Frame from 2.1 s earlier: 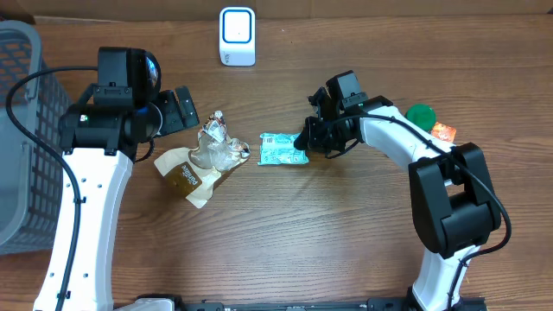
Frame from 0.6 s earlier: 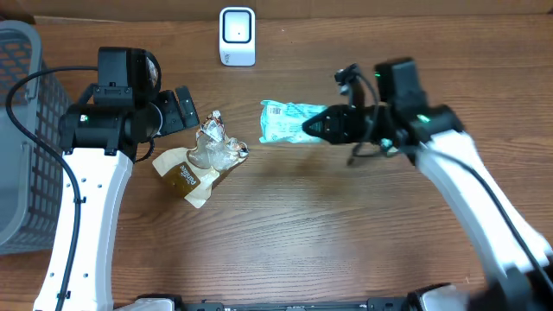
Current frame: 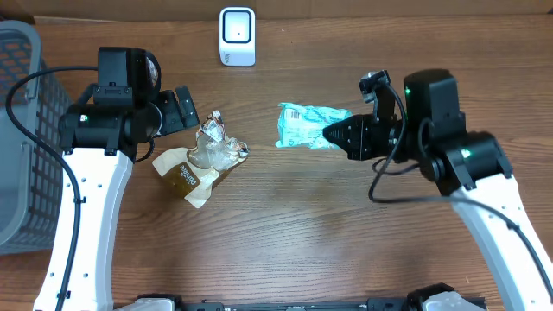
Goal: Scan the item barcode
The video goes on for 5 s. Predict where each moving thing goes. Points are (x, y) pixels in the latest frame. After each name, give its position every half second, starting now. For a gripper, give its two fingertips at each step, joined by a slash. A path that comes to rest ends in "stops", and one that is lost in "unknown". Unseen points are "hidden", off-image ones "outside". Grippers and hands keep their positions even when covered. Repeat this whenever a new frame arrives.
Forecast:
teal wipes packet: (314, 127) (282, 23) (266, 16) (251, 9) (242, 5) hidden hidden (370, 57) (376, 92) (378, 103) (378, 100)
robot's right gripper: (329, 132)/(329, 132) (301, 23)/(301, 23) outside (253, 10)/(253, 10) (254, 1)/(254, 1) (256, 3)/(256, 3) outside (389, 72)/(389, 72) (390, 108)/(397, 112) (364, 102)/(395, 114) (277, 128)/(307, 139)

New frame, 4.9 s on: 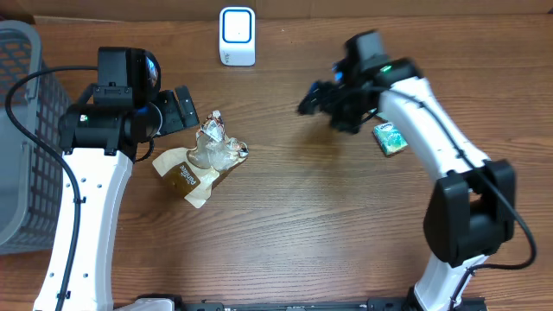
beige and brown snack pouch: (200, 161) (200, 161) (192, 159) (189, 158) (183, 155) (209, 155) (234, 156) (249, 157) (252, 157) (253, 152) (271, 131)
robot's right gripper: (298, 114)/(326, 125) (226, 162)/(250, 169) (205, 169)/(223, 172) (205, 165)/(224, 170) (200, 161)/(218, 165) (205, 159)/(211, 160) (239, 151)/(239, 151) (266, 154)/(292, 154) (259, 159)/(281, 162) (255, 165)/(255, 165) (283, 126)/(283, 126)

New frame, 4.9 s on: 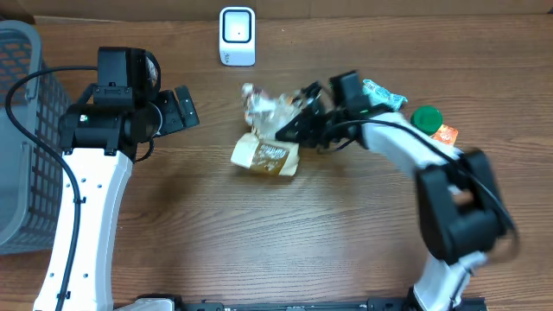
beige and brown snack pouch: (270, 131) (276, 130) (290, 111) (283, 79) (276, 46) (270, 14) (290, 19) (310, 24) (341, 72) (366, 122) (369, 136)
robot's right gripper: (279, 136)/(279, 136) (289, 137)/(289, 137) (301, 114)/(301, 114) (287, 16)/(287, 16) (275, 7)/(275, 7) (274, 14)/(274, 14) (275, 10)/(275, 9) (291, 7)/(291, 7) (347, 75)/(347, 75) (378, 119)/(380, 119) (377, 118)/(397, 120)

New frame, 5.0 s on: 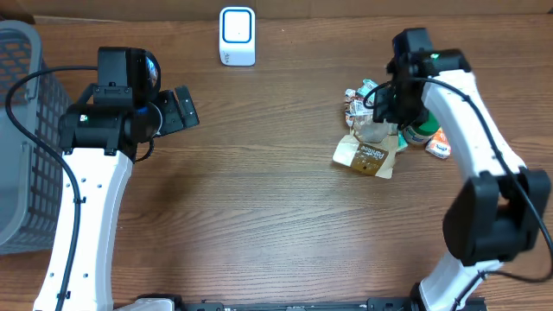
robot's left gripper: (143, 124)/(189, 108) (143, 124)/(189, 108) (143, 123)/(189, 107) (143, 123)/(189, 107) (143, 123)/(189, 107) (143, 123)/(189, 107) (143, 123)/(189, 107) (143, 123)/(189, 107) (101, 135)/(153, 117) (106, 166)/(159, 159) (134, 175)/(185, 178)
robot's right gripper: (377, 118)/(397, 120) (396, 109)/(448, 110) (428, 108)/(490, 105) (427, 112)/(488, 106) (396, 165)/(445, 158) (378, 180)/(422, 170) (373, 183)/(416, 170) stops

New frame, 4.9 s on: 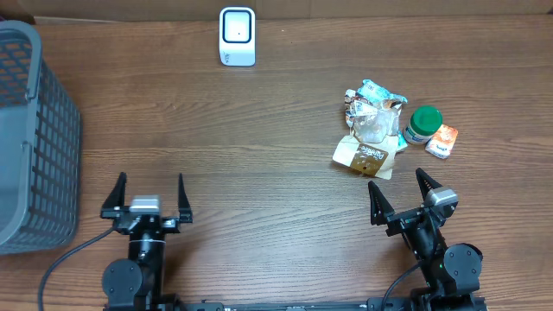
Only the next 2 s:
robot's left gripper: (128, 174)/(180, 175) (150, 177)/(198, 186) stops

